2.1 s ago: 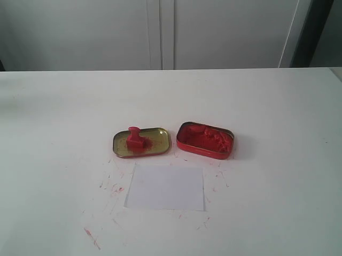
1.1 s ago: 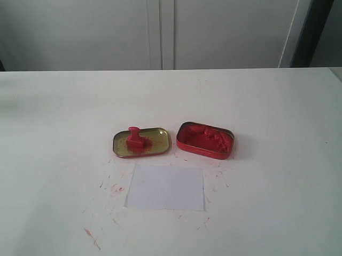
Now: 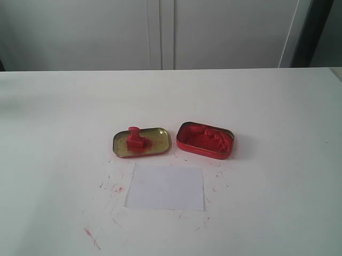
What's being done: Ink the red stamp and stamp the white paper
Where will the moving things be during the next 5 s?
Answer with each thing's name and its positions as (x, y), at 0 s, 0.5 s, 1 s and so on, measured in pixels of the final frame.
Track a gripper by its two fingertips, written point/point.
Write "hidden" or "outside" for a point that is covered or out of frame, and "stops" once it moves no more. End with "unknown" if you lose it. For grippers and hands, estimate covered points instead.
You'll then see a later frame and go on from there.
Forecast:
robot's left gripper: outside outside outside (17, 113)/(19, 113) (63, 98)/(65, 99) (94, 96)/(96, 97) (122, 109)/(123, 110) (139, 112)/(139, 113) (137, 117)/(131, 129) (136, 134)/(131, 146) (135, 137)/(132, 142)

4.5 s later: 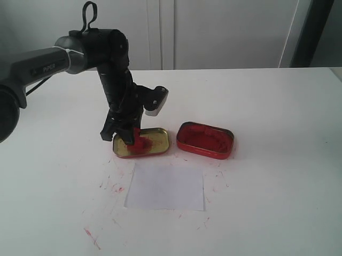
red stamp: (135, 140) (134, 143) (138, 142) (157, 133) (182, 114) (198, 115) (202, 122) (200, 131) (200, 136) stops
robot's left gripper: (136, 134)/(131, 146) (135, 137)/(132, 142) (138, 133)/(136, 138) (155, 126)/(154, 131) (184, 120)/(184, 126) (194, 116)/(195, 123) (202, 116)/(203, 123) (201, 126)/(202, 132) (199, 133)/(200, 139) (200, 137)/(200, 144) (200, 140)/(201, 146)

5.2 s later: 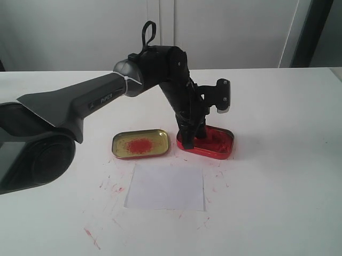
red stamp: (203, 136) (200, 137) (198, 138) (195, 137) (193, 135) (192, 133) (195, 121) (195, 121) (199, 111) (178, 132) (158, 153)
red ink tin: (205, 140) (203, 141) (200, 142) (197, 141) (194, 139) (193, 137) (197, 135) stops
robot's left gripper: (200, 140)/(201, 146) (199, 137)/(199, 143) (196, 134)/(196, 141) (194, 135)/(194, 141) (193, 129)/(193, 136) (193, 127)/(193, 134) (195, 116)/(195, 122) (195, 116)/(196, 122) (198, 109)/(199, 115) (176, 114)/(178, 120) (156, 148)/(158, 154)

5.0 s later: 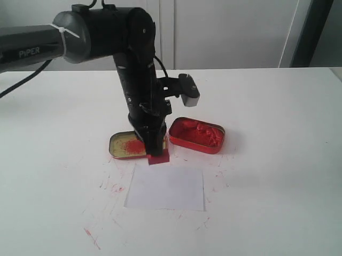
red stamp: (158, 153) (157, 174) (160, 179) (159, 181) (159, 184) (159, 183) (163, 173) (170, 175) (166, 177) (143, 182) (119, 186)
robot's left gripper: (156, 148)/(158, 154) (154, 175)/(156, 182) (159, 171)/(161, 178) (156, 190)/(158, 197) (156, 190)/(158, 196) (156, 184)/(157, 191) (160, 168)/(162, 175) (172, 172)/(176, 178) (161, 174)/(166, 176) (138, 181)/(144, 181) (111, 182)/(116, 180)

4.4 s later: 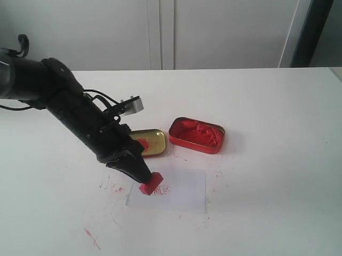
red stamp: (148, 181) (124, 185) (99, 189) (96, 189) (95, 194) (90, 193) (87, 193) stops
robot's left gripper: (144, 180)/(150, 181) (118, 178)/(123, 176) (96, 190)/(101, 188) (92, 191)/(99, 188) (81, 187)/(97, 183) (79, 165)/(94, 164) (68, 159)/(69, 159) (1, 147)/(3, 147) outside outside outside

